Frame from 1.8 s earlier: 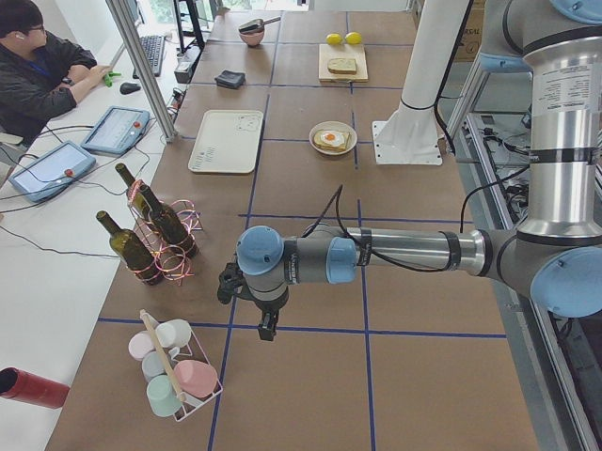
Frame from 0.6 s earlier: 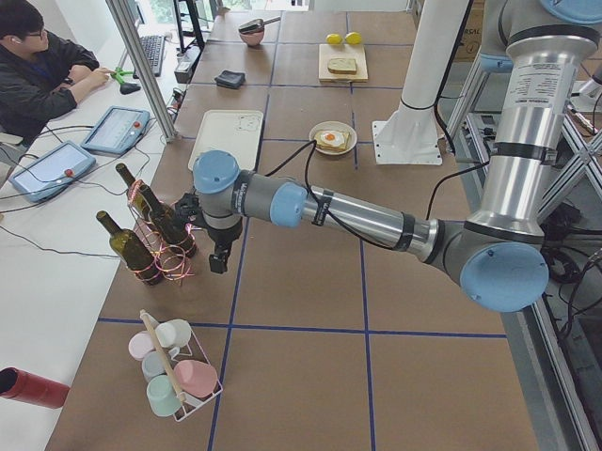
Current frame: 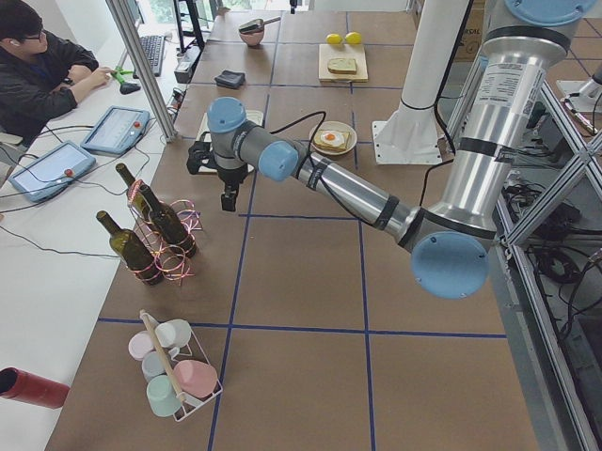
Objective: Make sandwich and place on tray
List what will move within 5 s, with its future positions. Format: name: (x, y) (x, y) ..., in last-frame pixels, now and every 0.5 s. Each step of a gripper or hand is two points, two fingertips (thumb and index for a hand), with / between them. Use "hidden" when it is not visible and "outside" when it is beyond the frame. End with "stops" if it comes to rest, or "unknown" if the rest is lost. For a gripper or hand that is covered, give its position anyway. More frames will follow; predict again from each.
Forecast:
hand on the right: (105, 70)/(112, 71) (110, 69)/(117, 71) (114, 69)/(122, 71) (118, 68)/(125, 70) (121, 68)/(128, 69) (124, 68)/(131, 69) (126, 67)/(133, 68) (127, 65)/(134, 67) (125, 64)/(132, 64) (118, 67)/(125, 67) (110, 75)/(117, 77)
robot's left gripper: (232, 211)/(240, 186) (257, 175)/(260, 151) (277, 155)/(276, 133) (284, 149)/(282, 127) stops
robot's right gripper: (295, 12)/(297, 7) (305, 24)/(307, 17) (321, 36)/(322, 30) (328, 51)/(329, 44) (332, 53)/(334, 46) (338, 58)/(338, 51) (341, 60)/(341, 54) (342, 59)/(342, 57) stops

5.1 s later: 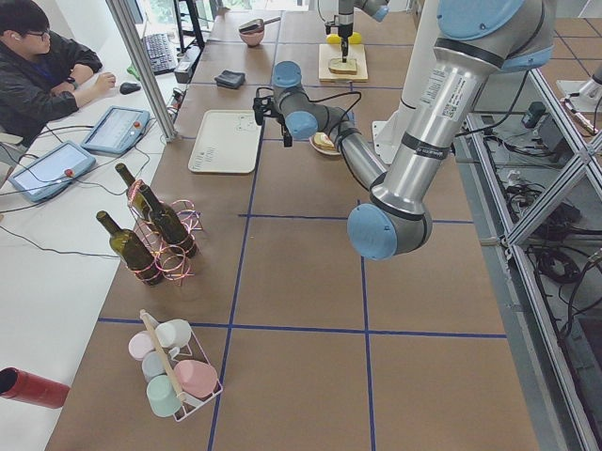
plain bread slice: (343, 66) (343, 66) (336, 68) (328, 69) (321, 73) (325, 98) (329, 118) (332, 128) hidden hidden (330, 135)
hand on the right: (109, 76)/(116, 78) (120, 79)/(129, 83) (122, 81)/(131, 85) (123, 83)/(132, 86) stops
robot's left gripper: (287, 146)/(285, 124) (287, 146)/(285, 124) (287, 147)/(285, 125) (292, 148)/(290, 127) (298, 149)/(296, 128) (299, 154)/(296, 133) (299, 158)/(296, 137) (302, 157)/(300, 137) (312, 156)/(310, 136) (327, 156)/(326, 144) (333, 159)/(332, 149)
robot's right gripper: (345, 62)/(345, 60) (345, 61)/(345, 60) (343, 57)/(343, 57) (335, 54)/(335, 54) (321, 71)/(321, 71) (324, 101)/(324, 100) (330, 119)/(330, 119) (330, 123)/(330, 122) (326, 118)/(326, 112) (315, 100)/(317, 93) (310, 89)/(313, 82)

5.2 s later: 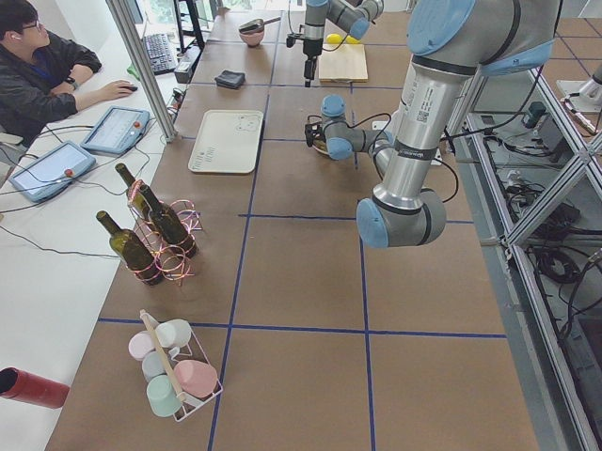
plain bread slice: (330, 135) (328, 130) (317, 122) (284, 113) (247, 122) (224, 130) stops
round white plate: (333, 138) (331, 133) (320, 126) (288, 117) (252, 127) (230, 134) (227, 138) stops
bread slice with fried egg: (331, 139) (329, 135) (319, 128) (287, 119) (251, 129) (229, 136) stops
robot's left gripper: (333, 158)/(332, 150) (333, 151)/(333, 150) (327, 140)/(327, 139) (303, 131)/(303, 131) (270, 134)/(270, 133) (253, 145)/(252, 145) (247, 148)/(247, 147) (247, 150)/(244, 145) (260, 155)/(252, 142) (274, 161)/(267, 144) (263, 184)/(259, 161)
robot's right gripper: (308, 88)/(312, 80) (306, 84)/(309, 75) (304, 71)/(303, 60) (303, 52)/(300, 41) (297, 32)/(292, 21) (295, 18)/(290, 9) (294, 14)/(290, 6) (293, 13)/(290, 5) (292, 11)/(289, 3) (292, 7)/outside (293, 4)/outside

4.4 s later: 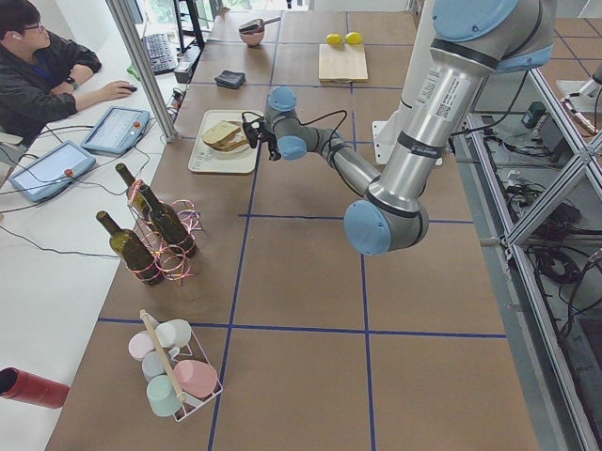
hand on the right: (125, 85)/(136, 87) (125, 85)/(136, 87) (125, 85)/(136, 87) (125, 85)/(136, 87) (124, 85)/(135, 87) (124, 84)/(135, 86) (124, 84)/(135, 86) (124, 84)/(135, 86) (124, 83)/(135, 86) (122, 82)/(132, 84) (117, 80)/(124, 79)
robot's left gripper: (272, 159)/(265, 143) (269, 176)/(264, 154) (251, 214)/(253, 189) (238, 261)/(251, 236) (250, 300)/(261, 270) (272, 321)/(278, 288) (281, 331)/(285, 296) stops

